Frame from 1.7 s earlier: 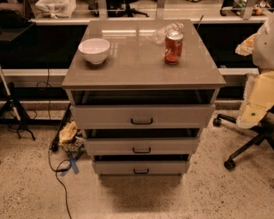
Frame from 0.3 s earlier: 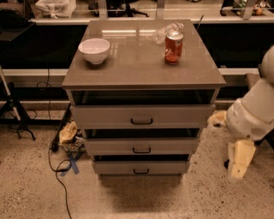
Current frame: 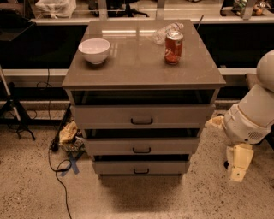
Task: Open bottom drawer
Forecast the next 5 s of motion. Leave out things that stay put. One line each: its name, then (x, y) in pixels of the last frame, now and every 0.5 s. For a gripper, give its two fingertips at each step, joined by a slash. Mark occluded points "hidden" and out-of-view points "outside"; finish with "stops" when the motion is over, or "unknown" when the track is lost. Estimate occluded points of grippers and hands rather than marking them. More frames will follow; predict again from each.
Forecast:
robot gripper with yellow fingers: (206, 124)/(235, 180) (204, 132)/(232, 187) (203, 141)/(229, 194) (186, 153)/(209, 196) (176, 163)/(196, 202) (170, 171)/(189, 207) (167, 171)/(186, 207) (165, 170)/(182, 206) (164, 169)/(180, 204) (165, 167)/(179, 203) (167, 162)/(176, 197)

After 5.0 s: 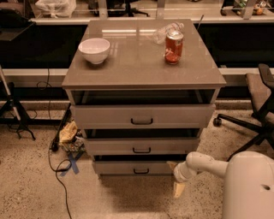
robot gripper with yellow fingers: (167, 162)/(176, 197) (166, 159)/(171, 193) (166, 157)/(167, 190) (164, 158)/(163, 187) (162, 161)/(162, 181) (161, 164)/(161, 176) (160, 167)/(161, 175) (160, 168)/(161, 175) (160, 167)/(161, 180) (161, 165)/(162, 187) (163, 158)/(163, 192)

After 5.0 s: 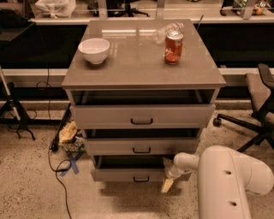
grey drawer with black handle: (141, 169) (141, 169) (141, 170) (141, 170) (141, 170) (141, 170) (141, 170) (141, 171) (141, 173) (141, 175) (141, 178)
robot gripper with yellow fingers: (163, 158)/(163, 192) (163, 160)/(163, 194) (164, 162)/(164, 196) (165, 165)/(165, 198) (165, 166)/(165, 199) (165, 166)/(165, 199) (165, 166)/(164, 197) (164, 168)/(164, 193) (163, 173)/(164, 191) (162, 177)/(164, 192) (161, 181)/(164, 194)

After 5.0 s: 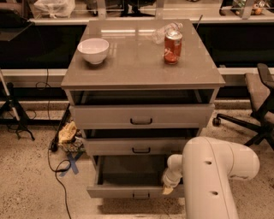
grey drawer with black handle: (141, 178) (141, 178) (141, 178) (141, 178) (141, 178) (141, 178) (141, 179) (141, 181) (141, 184) (141, 187) (141, 187)
robot gripper with yellow fingers: (161, 181)/(164, 194) (160, 180)/(163, 195) (158, 178)/(162, 197) (158, 173)/(165, 208) (159, 174)/(167, 210) (160, 177)/(167, 211) (163, 182)/(167, 211) (164, 187)/(167, 211) (165, 194)/(167, 211) (165, 199)/(167, 212) (167, 200)/(168, 212)

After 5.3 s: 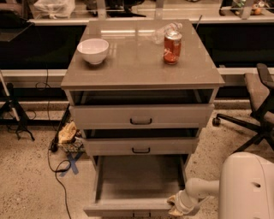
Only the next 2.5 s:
robot gripper with yellow fingers: (167, 201)/(169, 213) (168, 202)/(170, 215) (169, 205)/(171, 217) (169, 205)/(171, 217) (170, 206)/(173, 217) (175, 198)/(180, 217)

